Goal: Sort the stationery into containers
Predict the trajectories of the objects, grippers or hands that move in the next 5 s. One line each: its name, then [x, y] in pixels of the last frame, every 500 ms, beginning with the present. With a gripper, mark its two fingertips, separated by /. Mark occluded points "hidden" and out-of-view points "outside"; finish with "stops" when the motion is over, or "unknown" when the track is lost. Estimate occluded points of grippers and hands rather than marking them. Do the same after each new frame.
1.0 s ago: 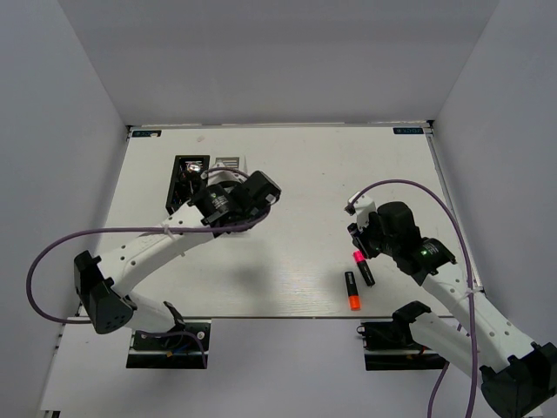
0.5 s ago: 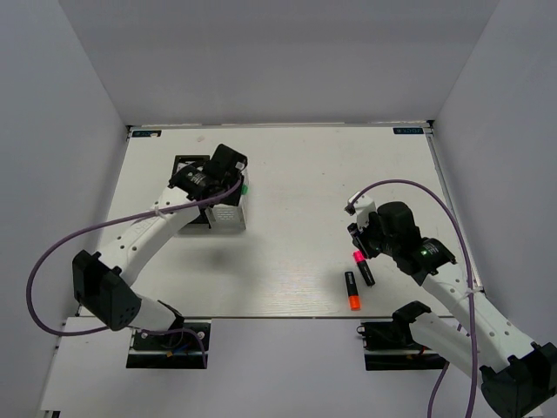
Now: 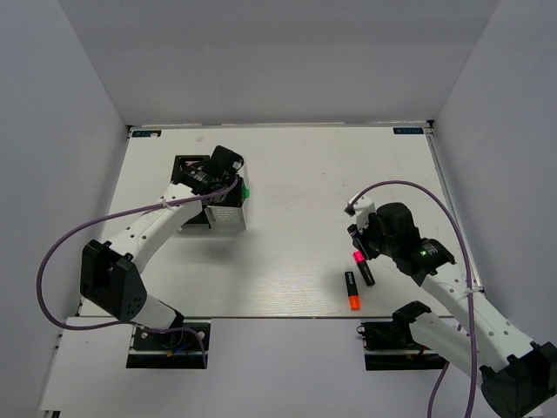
green highlighter: [233, 192] [225, 196] [225, 199] [225, 199] hidden [225, 199] [225, 199] [225, 199] [225, 199] hidden hidden
pink highlighter: [364, 268] [364, 268] [364, 268] [364, 268] [364, 268] [360, 263] [288, 175] [237, 166] [223, 180] [224, 197] [224, 198]
robot's left gripper: [242, 197]/[242, 189] [235, 201]/[234, 191] [245, 176]/[245, 176] [257, 233]/[274, 239] [228, 251]/[244, 259] [221, 252]/[236, 259] [201, 242]/[213, 243] [197, 242]/[210, 243] [198, 244]/[211, 244] [219, 249]/[219, 249] [283, 245]/[302, 248]
robot's right gripper: [354, 243]/[360, 238] [354, 243]/[360, 238] [357, 241]/[358, 240] [353, 258]/[368, 245] [357, 261]/[367, 253] [355, 262]/[360, 258] [282, 173]/[284, 169] [231, 164]/[232, 158] [215, 179]/[216, 174] [220, 165]/[220, 165] [351, 188]/[351, 188]

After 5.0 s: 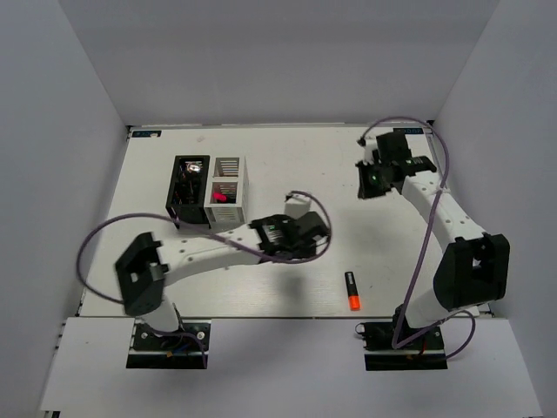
orange highlighter: [352, 290] [352, 290] [352, 290] [351, 291] [295, 302] [272, 270] hidden [221, 181] [229, 184] [230, 194] [229, 195]
robot's left gripper: [289, 245]/[310, 247] [326, 263]/[346, 259] [341, 281]/[356, 277] [340, 289]/[354, 287] [290, 301]/[298, 300] [270, 256]/[278, 256] [219, 188]/[228, 186] [212, 174]/[220, 172] [219, 173]/[227, 172] [219, 183]/[228, 181] [231, 182]/[231, 182]
robot's right gripper: [358, 196]/[358, 196] [384, 220]/[389, 221] [392, 218]/[396, 220] [396, 216]/[400, 218] [398, 215]/[402, 217] [396, 217]/[399, 220] [393, 218]/[397, 221] [391, 218]/[396, 220] [391, 217]/[395, 220] [390, 219]/[395, 222] [382, 216]/[400, 224]

